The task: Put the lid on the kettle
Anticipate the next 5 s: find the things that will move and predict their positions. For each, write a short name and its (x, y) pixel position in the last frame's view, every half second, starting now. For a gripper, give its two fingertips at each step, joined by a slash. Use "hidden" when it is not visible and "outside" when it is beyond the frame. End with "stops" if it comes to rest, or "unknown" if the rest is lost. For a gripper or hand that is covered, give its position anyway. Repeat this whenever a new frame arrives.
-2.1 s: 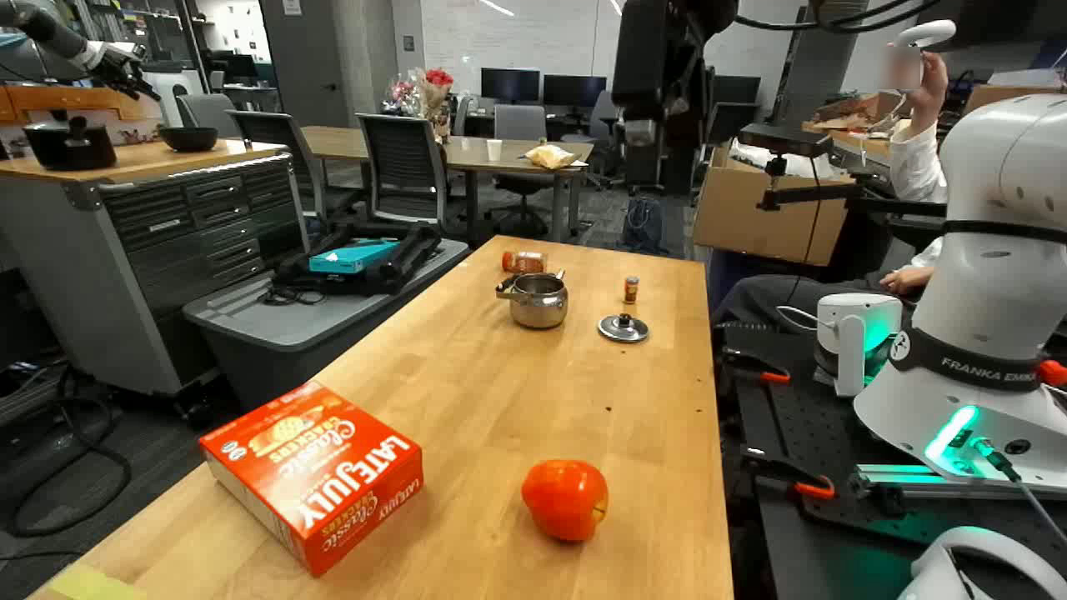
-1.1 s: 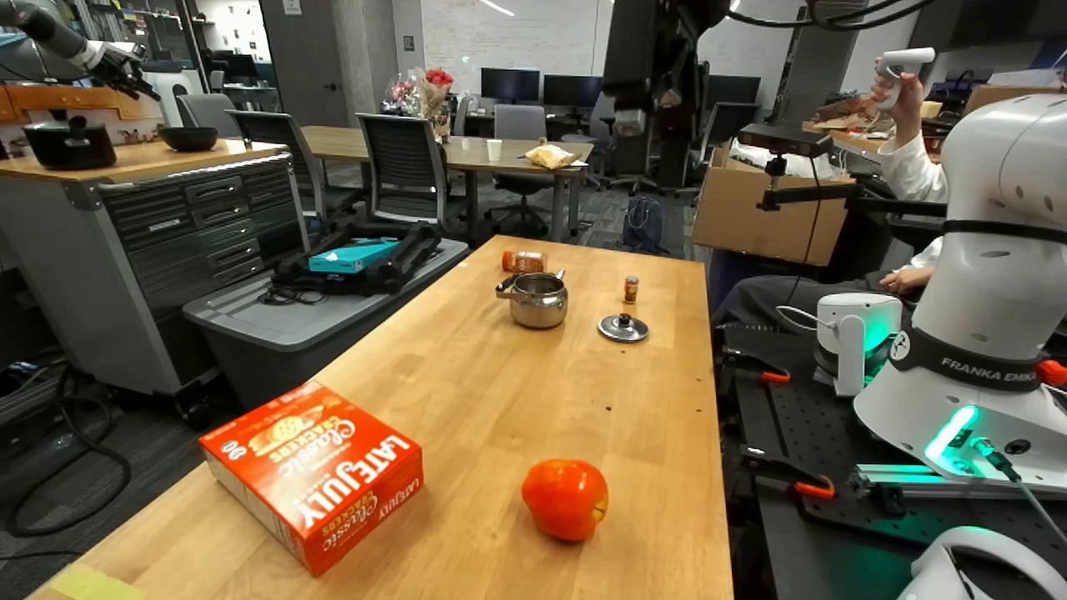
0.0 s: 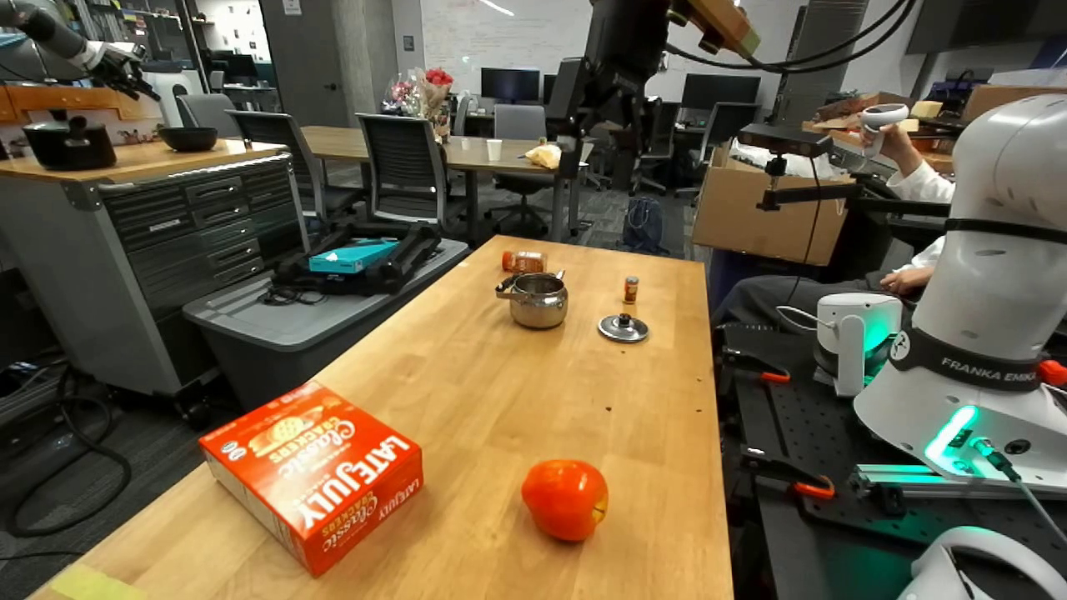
gripper: (617, 189)/(570, 180) (610, 202)/(563, 198) (616, 211)/(570, 207) (607, 242)/(562, 242) (607, 255)/(561, 257) (622, 255)/(577, 255) (627, 267)/(583, 266) (629, 280)/(586, 281) (634, 276)/(593, 278) (640, 276)/(599, 280) (644, 287)/(605, 293)

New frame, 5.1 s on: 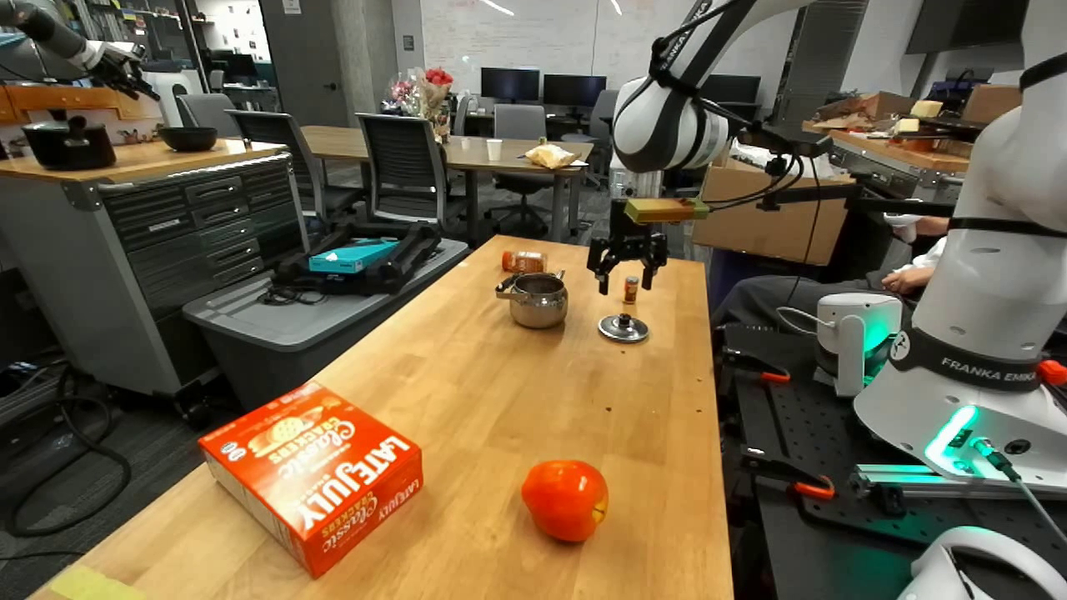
steel lid with knob: (624, 328) (624, 328) (624, 328) (624, 328) (624, 328) (610, 319) (597, 309) (575, 273) (551, 237) (535, 229) (523, 237)
gripper: (644, 289)/(605, 294) (644, 295)/(606, 302) (646, 303)/(608, 311) (647, 310)/(609, 319) (636, 318)/(618, 322) (629, 319)/(617, 322) (609, 308)/(597, 309) (587, 265)/(574, 264) (564, 228)/(550, 226) (547, 220)/(533, 217) (535, 232)/(520, 231)

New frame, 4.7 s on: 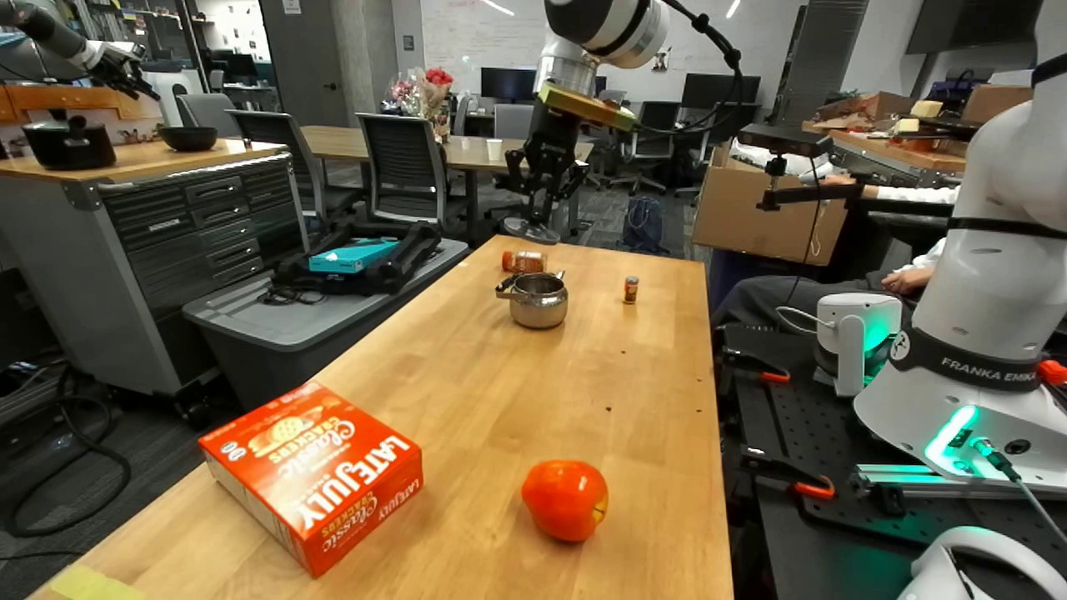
steel lid with knob: (530, 230) (521, 240) (530, 247) (537, 254) (538, 260) (537, 267) (538, 273) (540, 278) (537, 279) stops
gripper: (544, 224)/(529, 221) (531, 234)/(517, 232) (538, 239)/(524, 238) (549, 248)/(534, 248) (548, 253)/(534, 253) (546, 260)/(532, 260) (547, 268)/(533, 269) (549, 270)/(536, 271) (549, 272)/(535, 274) stops

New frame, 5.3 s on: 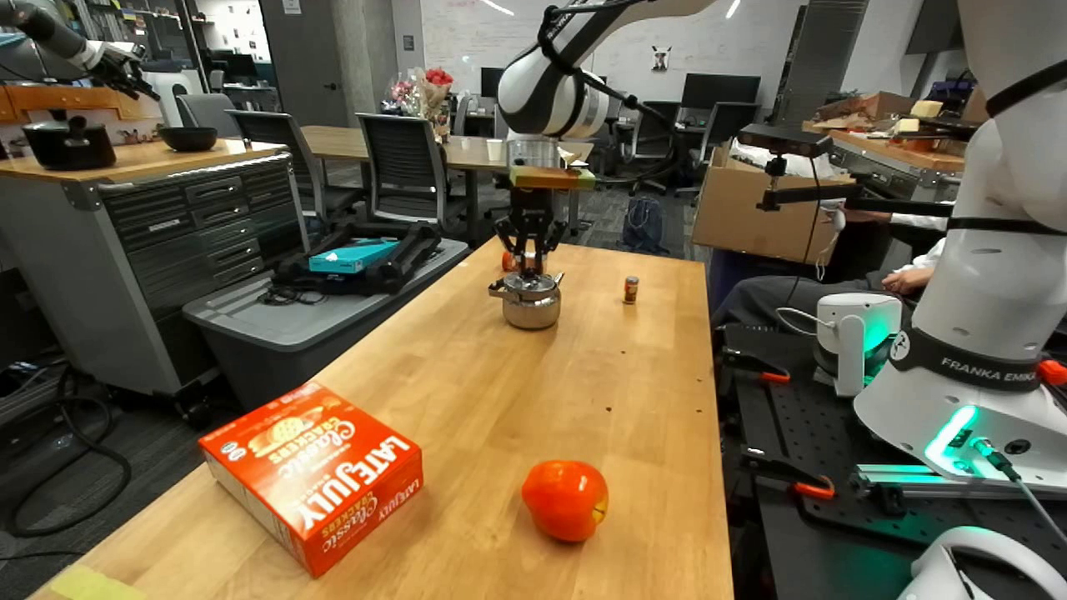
steel lid with knob: (530, 280) (530, 280) (532, 278) (538, 278) (544, 278) (549, 280) (549, 283) stops
gripper: (538, 274)/(524, 275) (538, 273)/(525, 273) (541, 271)/(528, 271) (544, 273)/(531, 273) (552, 272)/(539, 273) (558, 275)/(545, 277) (558, 276)/(545, 278) (564, 283)/(543, 288) (580, 277)/(540, 288) (586, 254)/(547, 263) (599, 224)/(569, 230)

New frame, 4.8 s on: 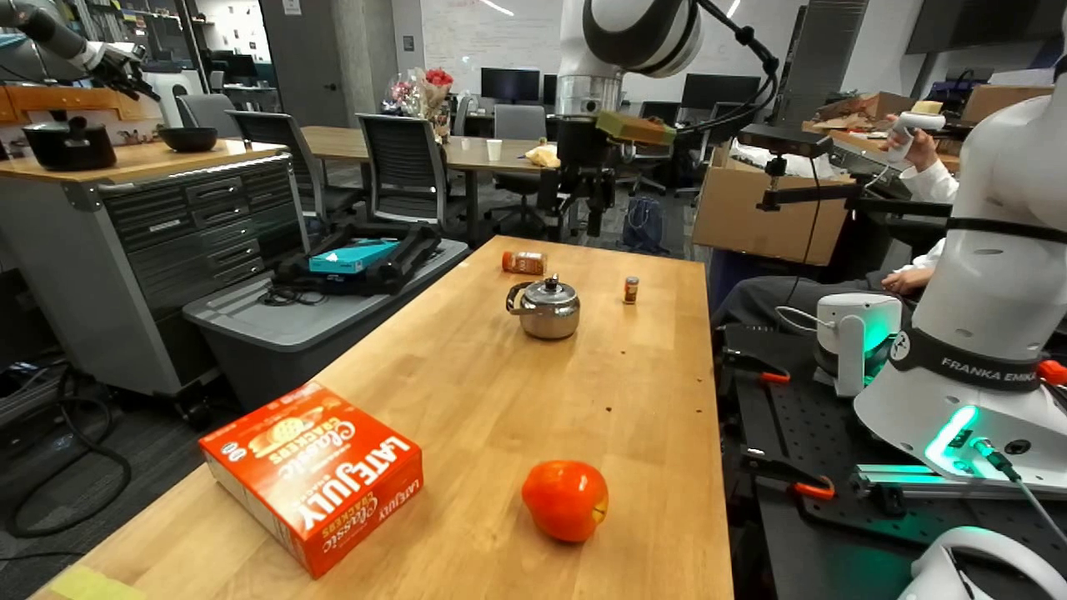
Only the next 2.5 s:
gripper: (592, 236)/(557, 242) (622, 211)/(604, 216) (662, 184)/(674, 190) (659, 186)/(682, 183) stops

